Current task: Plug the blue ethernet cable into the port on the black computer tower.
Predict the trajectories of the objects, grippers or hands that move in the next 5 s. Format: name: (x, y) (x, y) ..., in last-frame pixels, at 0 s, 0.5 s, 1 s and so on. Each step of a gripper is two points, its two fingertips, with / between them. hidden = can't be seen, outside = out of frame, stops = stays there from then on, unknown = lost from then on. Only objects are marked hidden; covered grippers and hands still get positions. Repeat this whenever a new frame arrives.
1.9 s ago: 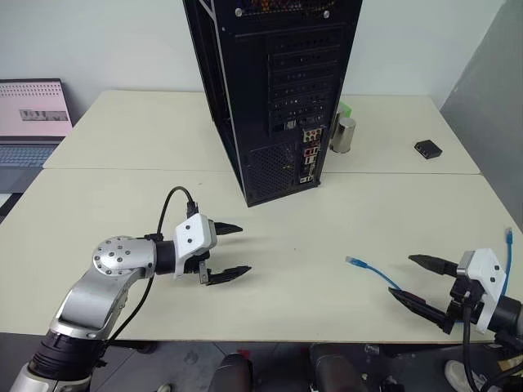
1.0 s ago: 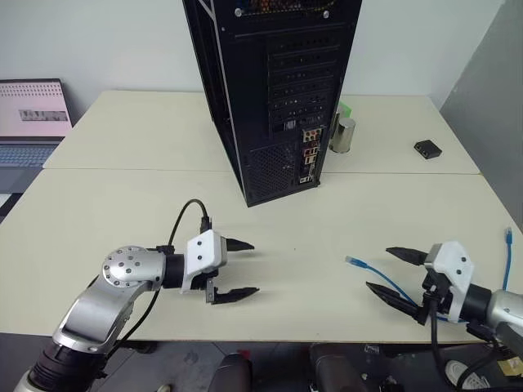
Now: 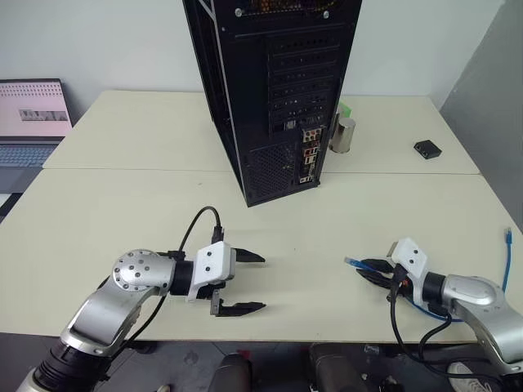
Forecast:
blue ethernet cable: (440, 291) (413, 281) (387, 286) (383, 285) (382, 285) (382, 285) (382, 283) (382, 278) (382, 274) (384, 271) (386, 268)
left gripper: (266, 261)/(266, 305) (275, 252)/(275, 293) (286, 247)/(284, 282) (284, 256)/(284, 268) (286, 257)/(286, 264) (289, 255)/(288, 264) (291, 251)/(289, 260) (294, 237)/(289, 248) (296, 226)/(289, 238) (289, 218)/(288, 238) (282, 209)/(286, 238)
right gripper: (360, 261)/(355, 269) (326, 253)/(324, 260) (293, 260)/(290, 266) (290, 258)/(288, 264) (299, 248)/(293, 263) (314, 235)/(303, 262) (316, 228)/(301, 256) (303, 230)/(292, 250) (291, 231)/(286, 242) (300, 224)/(296, 233) (309, 218)/(306, 223)

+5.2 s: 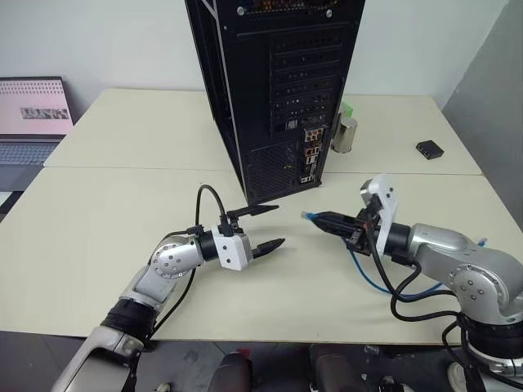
blue ethernet cable: (387, 267) (387, 255) (384, 245) (381, 237) (381, 237) (378, 236) (374, 234) (371, 232) stops
left gripper: (279, 206)/(285, 238) (265, 188)/(289, 224) (257, 180)/(292, 211) (252, 174)/(293, 200) (252, 174)/(293, 200) (251, 174)/(293, 199) (251, 174)/(293, 199) (251, 174)/(293, 199) (252, 174)/(293, 199) (252, 174)/(293, 199) (243, 175)/(285, 201)
right gripper: (312, 215)/(311, 220) (316, 192)/(315, 197) (315, 173)/(314, 178) (315, 158)/(313, 163) (315, 155)/(313, 160) (312, 157)/(311, 162) (308, 156)/(306, 161) (304, 153)/(303, 158) (301, 151)/(299, 156) (297, 147)/(293, 156) (311, 150)/(294, 168)

